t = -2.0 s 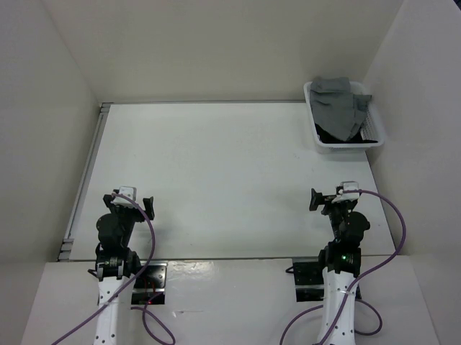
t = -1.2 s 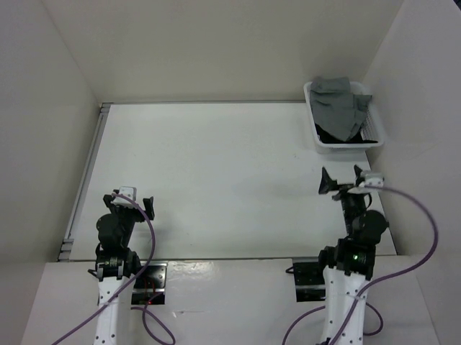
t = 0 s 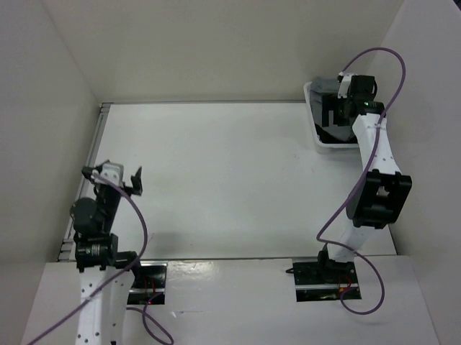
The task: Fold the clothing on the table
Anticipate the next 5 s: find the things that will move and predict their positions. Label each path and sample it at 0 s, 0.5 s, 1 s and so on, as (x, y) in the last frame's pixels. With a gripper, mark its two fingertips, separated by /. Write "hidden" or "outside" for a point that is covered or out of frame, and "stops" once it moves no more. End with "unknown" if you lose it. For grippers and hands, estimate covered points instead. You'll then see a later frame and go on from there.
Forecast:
grey pleated skirt: (338, 107) (338, 107) (338, 107) (338, 107) (338, 108) (338, 108) (338, 107) (338, 93) (301, 128) (232, 190) (220, 194)
robot's left gripper: (111, 159)/(140, 165) (96, 91)/(124, 92) (111, 138)/(135, 137) (116, 142)/(138, 141) (117, 146)/(140, 144) (117, 147)/(140, 145) (115, 148)/(139, 146) (115, 148)/(138, 146) (115, 151)/(138, 149) (116, 156)/(139, 155) (115, 164)/(139, 163)
robot's right gripper: (325, 122)/(350, 120) (335, 122)/(359, 121) (336, 127)/(359, 128) (339, 127)/(339, 127) (321, 128)/(342, 127) (326, 129)/(339, 128) (332, 127)/(332, 127) (321, 56)/(321, 56) (251, 119)/(251, 119) (187, 172)/(193, 156) (237, 166)/(249, 154)

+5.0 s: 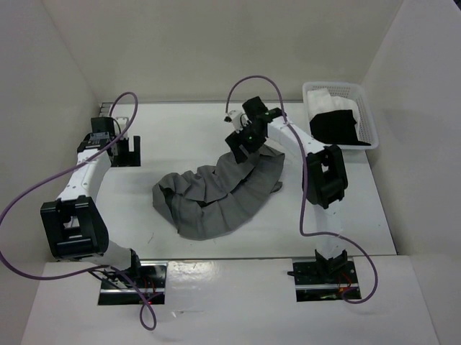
grey pleated skirt: (220, 194) (220, 194) (220, 194) (220, 194) (220, 194) (219, 193) (218, 188) (216, 178) (215, 170) (218, 175) (220, 178)
robot's left gripper: (115, 164)/(139, 163) (123, 167)/(145, 168) (123, 170)/(146, 171) (123, 171)/(146, 172) (123, 172)/(146, 173) (121, 171)/(144, 173) (113, 171)/(137, 171) (112, 170)/(136, 171) (113, 170)/(138, 170) (125, 173)/(147, 175) (158, 178)/(175, 184)
robot's right gripper: (237, 163)/(249, 151) (224, 188)/(231, 172) (220, 200)/(224, 183) (225, 205)/(228, 188) (228, 225)/(229, 209) (223, 237)/(227, 221) (221, 220)/(222, 219) (205, 191)/(205, 191) (225, 116)/(241, 106) (218, 128)/(236, 115) (244, 170)/(258, 153)

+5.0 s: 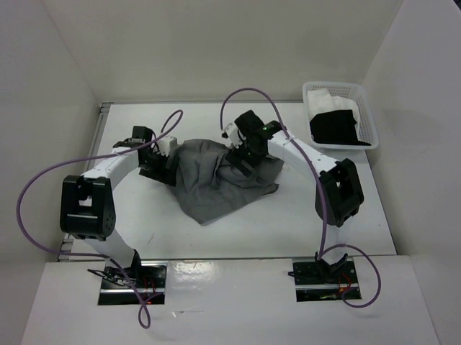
grey pleated skirt: (220, 178) (220, 178) (220, 168) (221, 163) (217, 161) (211, 155) (210, 155) (211, 155) (211, 155) (213, 153) (216, 143)
robot's left gripper: (159, 178)/(175, 184) (171, 183)/(171, 183) (171, 183)/(171, 183) (172, 183)/(172, 183) (166, 181)/(166, 181) (159, 153)/(160, 153) (151, 159)/(167, 161) (155, 182)/(169, 183) (164, 188)/(174, 187) (174, 195)/(174, 195) (173, 167)/(173, 167)
robot's right gripper: (245, 174)/(259, 157) (246, 185)/(257, 171) (248, 141)/(248, 141) (240, 93)/(260, 84) (239, 135)/(258, 121) (251, 169)/(267, 154) (248, 174)/(263, 160) (245, 177)/(261, 163) (246, 176)/(261, 162) stops

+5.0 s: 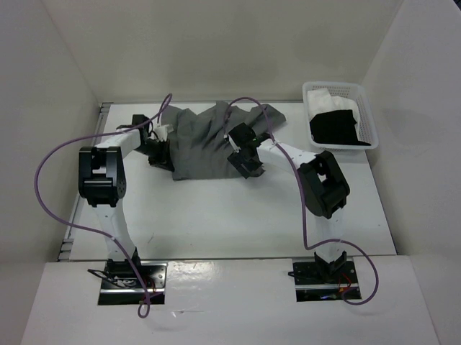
robot's left gripper: (174, 170)/(174, 170) (161, 166)/(173, 165) (169, 175)/(178, 173) (171, 171)/(177, 169) (172, 172)/(172, 172) (172, 175)/(172, 175) (175, 181)/(175, 181) (176, 185)/(176, 185) stops
robot's right gripper: (249, 174)/(264, 160) (249, 174)/(264, 160) (250, 174)/(265, 160) (251, 174)/(266, 160) (266, 162)/(283, 153) (259, 168)/(270, 166) (256, 177)/(266, 176) (257, 177)/(267, 178) (254, 172)/(263, 173) (257, 174)/(260, 174) (258, 172)/(258, 172)

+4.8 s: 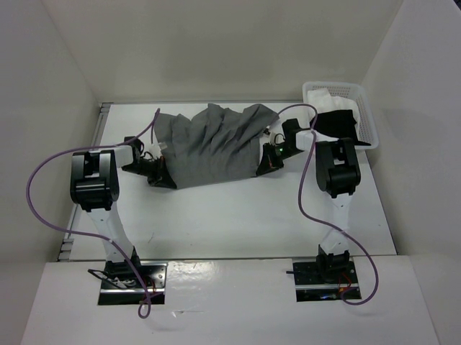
grey pleated skirt: (214, 146) (214, 132) (214, 122) (214, 145) (216, 163) (213, 135) (215, 158) (218, 183) (225, 175) (230, 168) (230, 168)
robot's left gripper: (176, 187)/(176, 187) (166, 124)/(166, 124) (153, 90)/(153, 90) (146, 131)/(146, 131) (160, 135)/(160, 135) (151, 95)/(151, 95) (152, 143)/(152, 143) (170, 134)/(170, 134) (159, 118)/(176, 120) (164, 152)/(182, 155) (163, 174)/(181, 180)
robot's right gripper: (258, 174)/(258, 174) (258, 133)/(258, 133) (271, 101)/(271, 101) (285, 139)/(285, 139) (272, 129)/(272, 129) (275, 96)/(275, 96) (282, 147)/(282, 147) (269, 138)/(269, 138) (261, 124)/(269, 124) (248, 140)/(260, 133) (251, 161)/(263, 153)

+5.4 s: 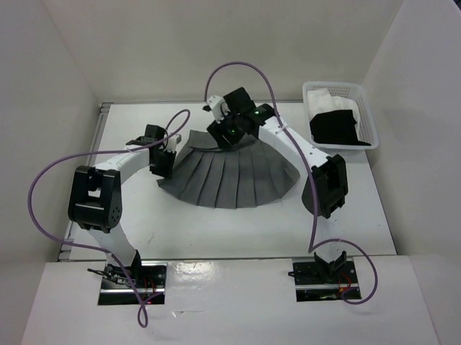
robot's left gripper: (168, 176)/(171, 177) (167, 181)/(167, 181) (166, 183)/(166, 183) (167, 186)/(167, 186) (168, 187)/(168, 187) (168, 187)/(168, 187) (153, 176)/(167, 177) (164, 149)/(177, 152) (175, 139)/(186, 142) (180, 132)/(193, 133) (179, 150)/(194, 150)
robot's right gripper: (221, 147)/(231, 135) (215, 149)/(223, 133) (217, 155)/(221, 138) (217, 159)/(219, 142) (207, 137)/(212, 120) (223, 112)/(236, 95) (256, 115)/(271, 102) (262, 175)/(273, 172) (263, 170)/(275, 165) (257, 150)/(272, 143) (234, 150)/(250, 142)

